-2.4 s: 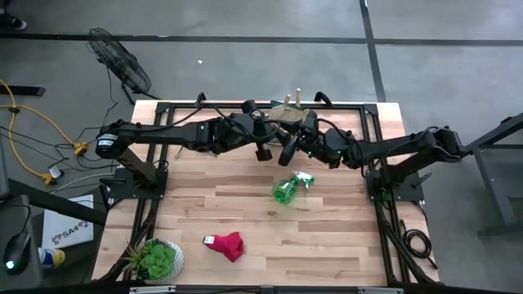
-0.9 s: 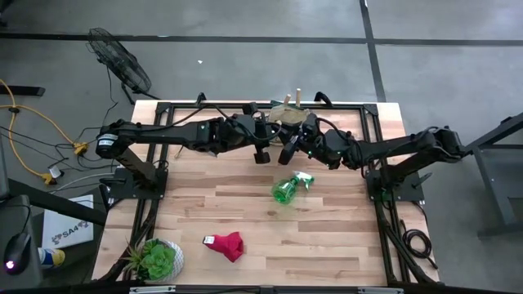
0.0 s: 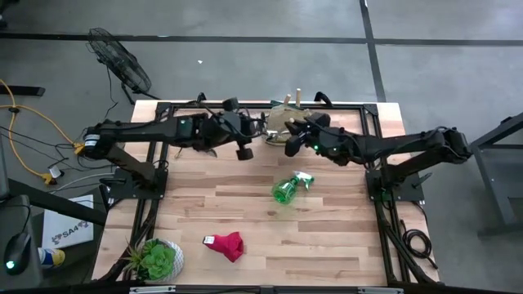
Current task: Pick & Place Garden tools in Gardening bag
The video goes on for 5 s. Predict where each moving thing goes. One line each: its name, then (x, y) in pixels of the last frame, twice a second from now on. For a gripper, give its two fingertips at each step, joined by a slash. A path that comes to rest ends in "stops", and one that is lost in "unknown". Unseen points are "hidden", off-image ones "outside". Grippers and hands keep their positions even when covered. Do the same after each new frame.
robot's left gripper: (257, 120)/(259, 127) (240, 119)/(242, 125) (238, 126)/(240, 132) stops

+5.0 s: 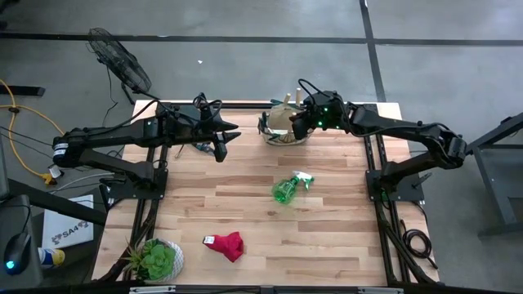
robot's right gripper: (289, 118)/(291, 116) (287, 122)/(289, 119) (287, 122)/(289, 120) (286, 125)/(290, 118) (285, 126)/(290, 119) (285, 128)/(291, 118) (289, 125)/(296, 115) (290, 125)/(297, 116) (288, 126)/(295, 116) (290, 123)/(293, 120) (291, 122)/(291, 122)

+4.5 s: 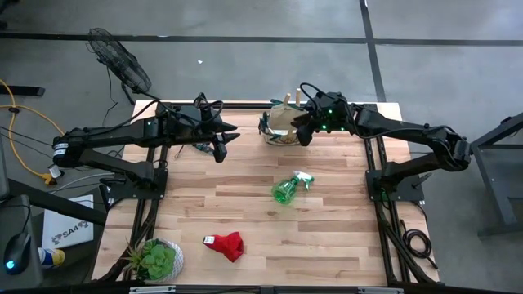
robot's left gripper: (237, 128)/(239, 134) (237, 127)/(239, 133) (236, 128)/(239, 134) (236, 127)/(238, 133) (236, 127)/(238, 132) (236, 127)/(238, 132) (236, 127)/(238, 132) (236, 127)/(238, 133) (234, 125)/(237, 131) (215, 120)/(220, 123) (203, 131)/(211, 134)
robot's right gripper: (290, 123)/(293, 120) (291, 122)/(291, 122) (291, 121)/(291, 121) (290, 130)/(290, 130) (292, 136)/(292, 136) (290, 140)/(290, 140) (287, 141)/(287, 141) (286, 131)/(286, 131) (288, 121)/(288, 121) (296, 112)/(296, 112) (304, 117)/(308, 113)

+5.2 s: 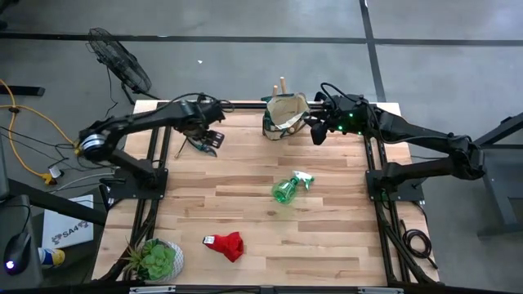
teal pruning shears: (201, 145) (201, 145) (201, 145) (202, 145) (202, 145) (208, 149) (231, 153) (251, 151) (254, 150) (257, 150) (259, 150)
robot's left gripper: (198, 135)/(208, 139) (198, 135)/(209, 139) (197, 144)/(208, 144) (200, 142)/(211, 141) (203, 145)/(208, 144) (212, 148)/(214, 148) (234, 151)/(236, 151) (257, 148)/(257, 148) stops
robot's right gripper: (304, 119)/(309, 114) (305, 122)/(311, 117) (305, 122)/(311, 117) (306, 124)/(312, 119) (306, 126)/(311, 120) (305, 128)/(310, 122) (305, 130)/(309, 124) (299, 129)/(302, 122) (294, 127)/(297, 121) (282, 140)/(285, 139) (269, 146)/(273, 144)

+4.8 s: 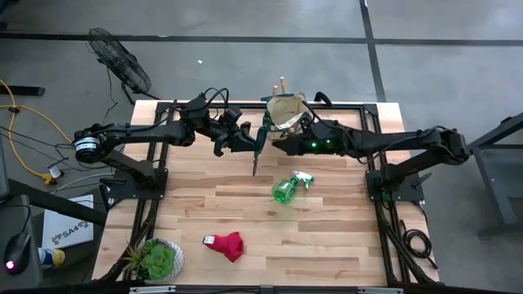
teal pruning shears: (259, 149) (259, 151) (258, 152) (258, 152) (257, 152) (257, 152) (258, 154) (268, 157) (286, 140) (296, 123) (307, 103)
robot's left gripper: (261, 147)/(260, 148) (261, 149)/(260, 150) (260, 150)/(259, 151) (260, 151)/(258, 152) (259, 151)/(258, 152) (259, 151)/(258, 152) (259, 153)/(256, 155) (259, 153)/(255, 155) (261, 150)/(257, 152) (263, 136)/(261, 139) (236, 117)/(236, 123)
robot's right gripper: (273, 143)/(277, 144) (269, 146)/(273, 139) (261, 150)/(264, 140) (256, 152)/(259, 142) (257, 148)/(258, 140) (257, 147)/(257, 144) (258, 143)/(258, 143) (264, 143)/(264, 142) (283, 124)/(283, 124) (300, 100)/(300, 100) (314, 77)/(314, 77)

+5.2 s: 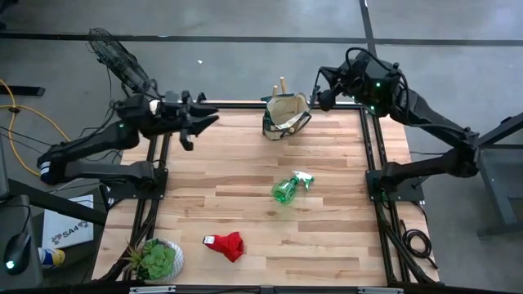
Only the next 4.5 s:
teal pruning shears: (314, 93) (321, 85) (317, 83) (312, 86) (311, 88) (310, 90) (309, 93) (307, 96) (308, 100) (307, 101)
robot's left gripper: (220, 110)/(221, 117) (207, 111)/(208, 118) stops
robot's right gripper: (319, 70)/(319, 70) (327, 59)/(327, 59) (323, 59)/(323, 59) (318, 62)/(318, 62) (314, 66)/(315, 66) (317, 67)/(318, 67) (314, 72)/(314, 72) (306, 77)/(306, 77) (307, 80)/(307, 80) (303, 87)/(303, 87)

